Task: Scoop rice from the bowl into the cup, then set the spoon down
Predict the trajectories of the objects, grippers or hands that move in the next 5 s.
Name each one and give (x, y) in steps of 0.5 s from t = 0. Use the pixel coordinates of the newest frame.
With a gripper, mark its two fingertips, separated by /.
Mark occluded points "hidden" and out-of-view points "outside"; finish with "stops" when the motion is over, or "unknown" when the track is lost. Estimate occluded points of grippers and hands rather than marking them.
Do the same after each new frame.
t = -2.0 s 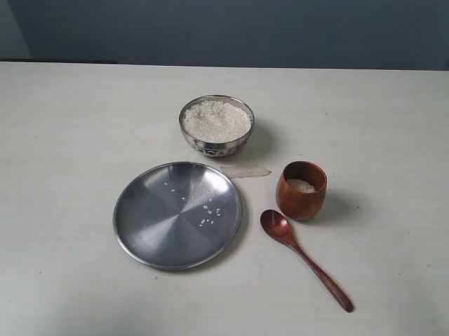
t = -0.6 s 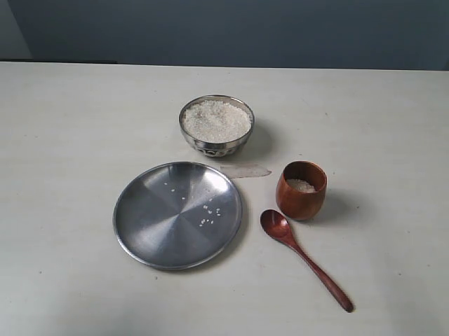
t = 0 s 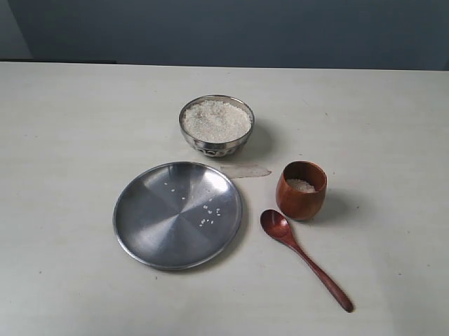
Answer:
red-brown wooden spoon: (305, 258) (305, 258) (305, 258) (305, 258) (305, 258) (305, 258) (305, 258) (305, 258) (305, 258) (308, 255) (304, 239)
brown wooden cup: (301, 190) (301, 190) (301, 190) (301, 190) (301, 190) (301, 190) (301, 190) (301, 190) (301, 190) (309, 185) (316, 181)
robot's left gripper: outside outside outside outside outside outside (9, 203)/(10, 203) stops
robot's right gripper: outside outside outside outside (424, 187)/(425, 187) (360, 246)/(360, 246) (343, 259)/(343, 258) (329, 263)/(345, 254) (325, 289)/(341, 279) (328, 298)/(343, 288) (327, 294)/(337, 288)

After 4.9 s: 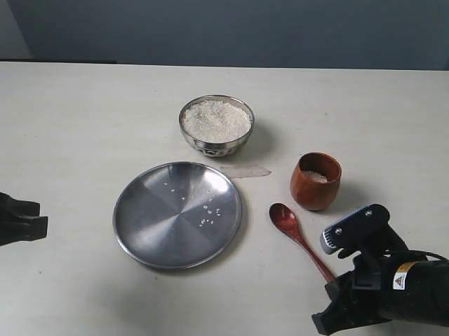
red-brown wooden spoon: (309, 252) (283, 187) (257, 123) (272, 92) hidden hidden hidden (240, 131) (244, 130) (234, 107) (241, 94)
robot's right gripper: (330, 295)/(340, 288) (297, 279)/(307, 273) (277, 163)/(288, 156) (290, 114)/(298, 103) (272, 111)/(274, 98) (269, 124)/(270, 113) (266, 139)/(268, 128) (261, 151)/(266, 140) (263, 149)/(271, 140) (248, 130)/(257, 122) (252, 117)/(263, 109)

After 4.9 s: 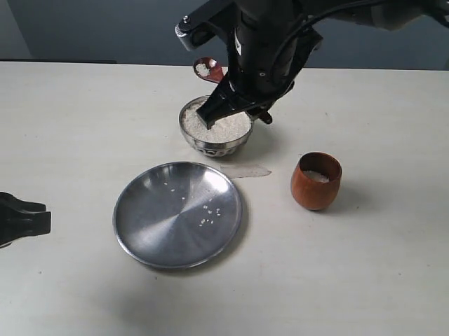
red-brown wooden spoon: (232, 90) (274, 109) (340, 132) (356, 140) (372, 148) (377, 156) (364, 162) hidden hidden hidden hidden
robot's right gripper: (248, 116)/(259, 108) (294, 138)/(306, 129) (364, 165)/(376, 156) (400, 196)/(411, 186) (414, 185)/(425, 174) (420, 192)/(429, 180) (416, 195)/(423, 181) (425, 189)/(431, 174) (425, 188)/(432, 173) (426, 188)/(432, 173) (415, 182)/(418, 167)

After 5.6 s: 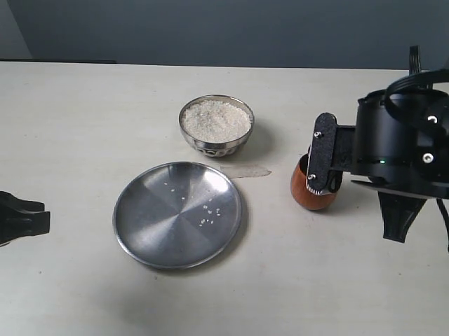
red-brown wooden spoon: hidden (354, 123) (294, 138) (220, 158) (168, 188) (181, 207) (180, 210) (178, 211) stops
robot's left gripper: (15, 202)/(15, 202) (15, 202)/(16, 202) outside outside outside outside outside outside outside outside outside
robot's right gripper: (410, 175)/(413, 160) (401, 167)/(412, 154) (340, 157)/(356, 152) (215, 175)/(229, 172) (177, 223)/(189, 218) (189, 240)/(201, 234) (186, 245)/(205, 236) (201, 168)/(206, 165) (303, 169)/(304, 169) (387, 189)/(388, 189) (401, 195)/(402, 195)

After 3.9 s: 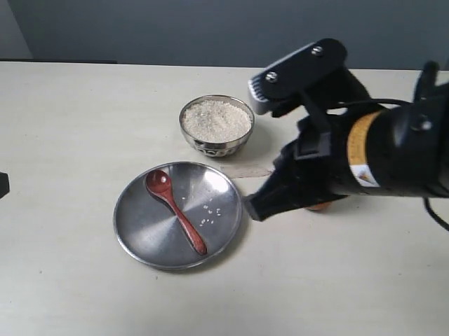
robot's right gripper: (281, 167)/(281, 166) (377, 184)/(377, 184) (402, 193)/(402, 193) (401, 196)/(401, 196) stops

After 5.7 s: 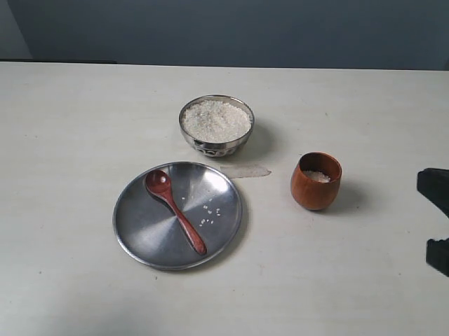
robot's right gripper: (421, 182)/(421, 182) outside outside outside outside outside outside outside outside outside outside

